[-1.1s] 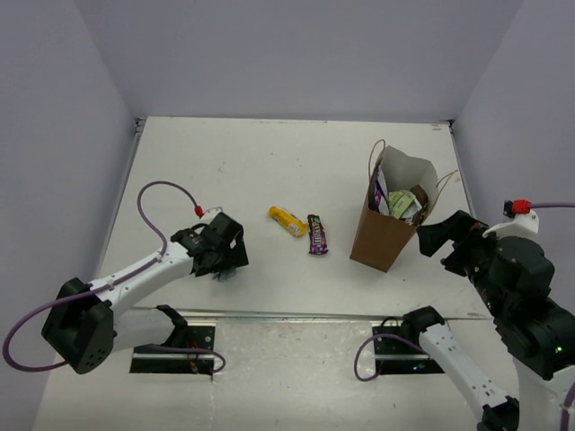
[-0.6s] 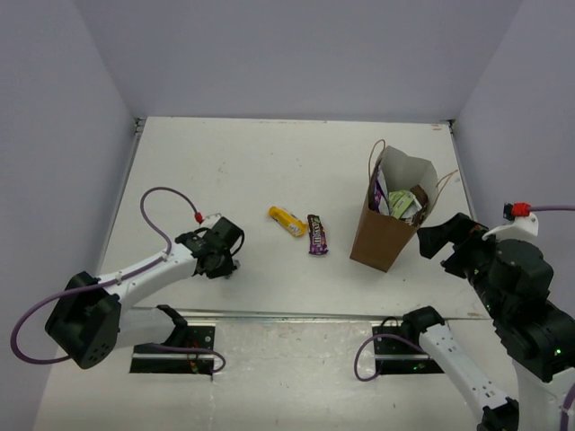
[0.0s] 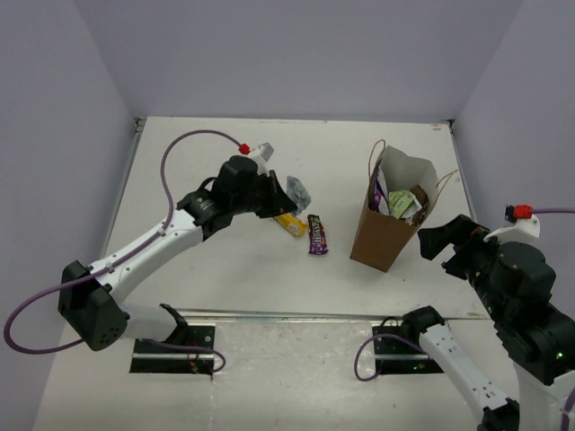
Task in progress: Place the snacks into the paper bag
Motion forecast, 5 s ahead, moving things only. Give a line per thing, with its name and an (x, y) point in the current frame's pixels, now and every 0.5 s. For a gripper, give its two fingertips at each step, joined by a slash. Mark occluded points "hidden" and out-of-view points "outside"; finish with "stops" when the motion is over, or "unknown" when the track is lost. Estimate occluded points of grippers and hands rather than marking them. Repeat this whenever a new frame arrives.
silver foil snack packet: (296, 194) (377, 161) (400, 194) (402, 205) stops
yellow snack bar: (287, 221) (287, 221) (287, 221) (287, 221) (287, 221) (287, 221) (296, 211) (306, 201) (363, 185) (391, 189) (393, 188)
robot's left gripper: (293, 210)/(293, 210) (384, 172)/(384, 172) (382, 171)/(397, 175) (306, 166)/(334, 165) (253, 222)/(283, 214) (254, 229)/(282, 220) (282, 218)/(287, 216) (295, 203)/(295, 203) (372, 169)/(372, 169) (375, 156)/(402, 156) (288, 164)/(310, 170)
robot's right gripper: (423, 227)/(455, 241) (426, 226)/(457, 241) (430, 225)/(461, 240) (431, 224)/(463, 240) (431, 224)/(463, 240) (432, 224)/(464, 240) (432, 224)/(464, 240) (435, 224)/(467, 241) (432, 224)/(464, 241) stops

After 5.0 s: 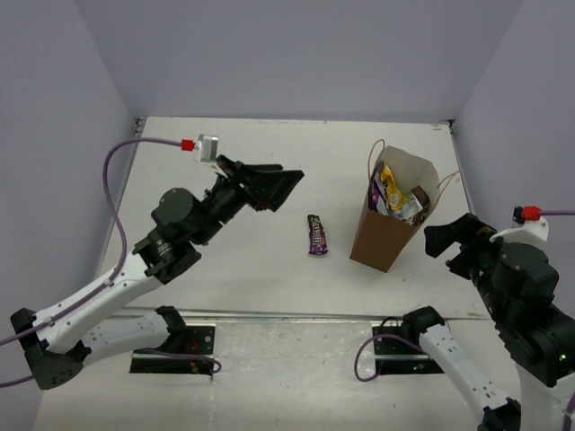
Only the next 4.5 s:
purple-brown M&M's packet: (317, 234) (317, 234) (317, 234) (317, 234) (321, 216) (346, 191) (389, 191) (399, 206) stops
robot's left gripper: (283, 168)/(304, 173) (289, 218)/(318, 217) (296, 228)/(325, 230) (299, 235)/(324, 238) (316, 231)/(316, 231) (342, 183)/(342, 183) (381, 144)/(409, 150) (322, 161)/(350, 169) (235, 202)/(265, 199) (211, 237)/(240, 228)
robot's right gripper: (430, 224)/(462, 241) (428, 224)/(459, 240) (429, 224)/(461, 241) (432, 224)/(464, 241) (434, 224)/(467, 241) (425, 232)/(458, 247) (430, 230)/(463, 245) (429, 231)/(461, 246) (415, 238)/(447, 248) (411, 243)/(441, 251)

